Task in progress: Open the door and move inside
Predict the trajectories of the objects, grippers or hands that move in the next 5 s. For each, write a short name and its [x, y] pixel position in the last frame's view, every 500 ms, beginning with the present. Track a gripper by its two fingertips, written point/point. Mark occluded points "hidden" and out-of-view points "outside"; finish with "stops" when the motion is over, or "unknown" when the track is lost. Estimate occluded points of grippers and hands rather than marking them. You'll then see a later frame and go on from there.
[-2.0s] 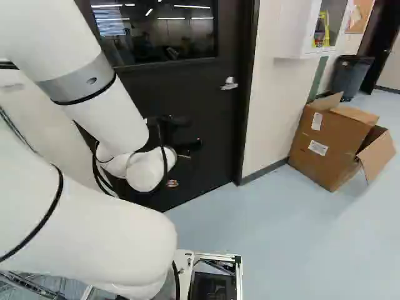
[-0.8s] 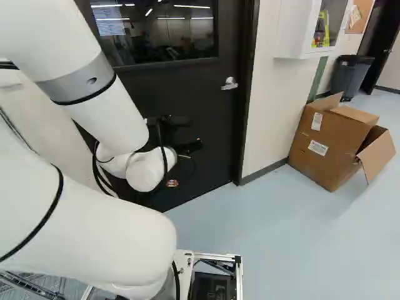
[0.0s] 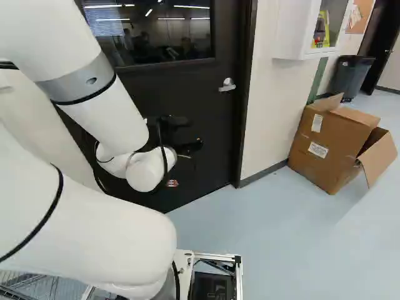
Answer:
black door with window and silver lever handle: [159, 101] [149, 103] [137, 105] [130, 106] stops
black robot gripper: [177, 137]/[202, 143] [177, 137]/[202, 143] [177, 137]/[202, 143] [177, 137]/[202, 143] [177, 137]/[202, 143] [177, 137]/[202, 143] [177, 137]/[202, 143] [178, 135]/[203, 140] [179, 130]/[204, 134] [180, 124]/[205, 128] [182, 117]/[207, 119]

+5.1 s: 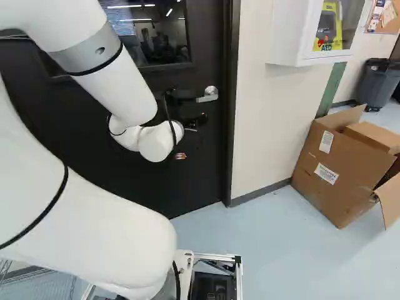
black robot gripper: [182, 115]/[207, 117] [182, 106]/[207, 107] [183, 98]/[206, 96] [184, 92]/[207, 88] [186, 90]/[207, 85] [186, 90]/[207, 85] [187, 95]/[207, 91] [188, 102]/[207, 98] [188, 108]/[206, 105] [189, 115]/[207, 112] [190, 120]/[208, 118]

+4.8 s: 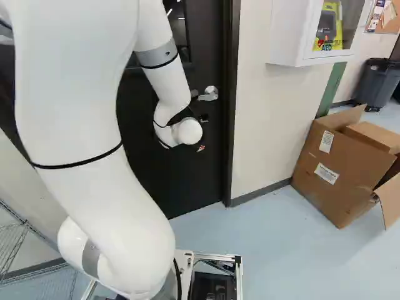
black robot gripper: [190, 118]/[208, 116] [191, 122]/[208, 121] [190, 121]/[208, 119] [188, 120]/[207, 117] [186, 115]/[206, 111] [184, 111]/[205, 106] [183, 107]/[204, 103] [184, 101]/[205, 95] [185, 94]/[207, 88] [186, 88]/[208, 83] [189, 93]/[209, 88]

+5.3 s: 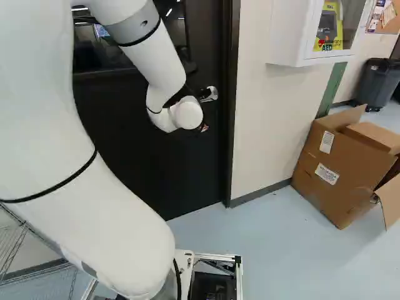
black door with window and silver lever handle: [129, 107] [129, 107] [129, 107] [128, 107] [125, 105] [123, 104] [119, 102] [116, 101] [112, 99] [110, 98] [109, 98]
black robot gripper: [190, 96]/[210, 91] [192, 102]/[211, 98] [193, 107]/[211, 104] [193, 112]/[210, 110] [191, 112]/[207, 110] [188, 109]/[203, 108] [184, 107]/[199, 107] [180, 107]/[194, 106] [176, 106]/[189, 106] [176, 106]/[189, 106] [179, 106]/[192, 106]

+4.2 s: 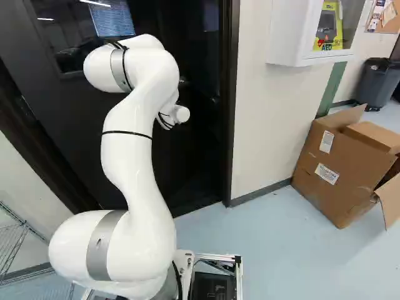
black robot gripper: [174, 106]/[187, 106] [177, 106]/[190, 106] [181, 106]/[194, 106] [183, 106]/[196, 106] [183, 108]/[198, 107] [184, 109]/[199, 108] [182, 112]/[199, 111] [181, 116]/[200, 116] [182, 120]/[203, 121] [185, 124]/[207, 127] [188, 128]/[211, 132]

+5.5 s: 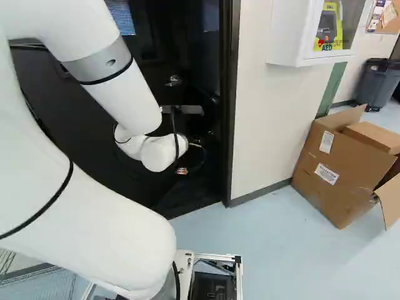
black door with window and silver lever handle: [107, 97] [108, 98] [109, 100] [110, 101] [112, 104] [114, 108] [118, 111] [123, 115] [126, 118] stops

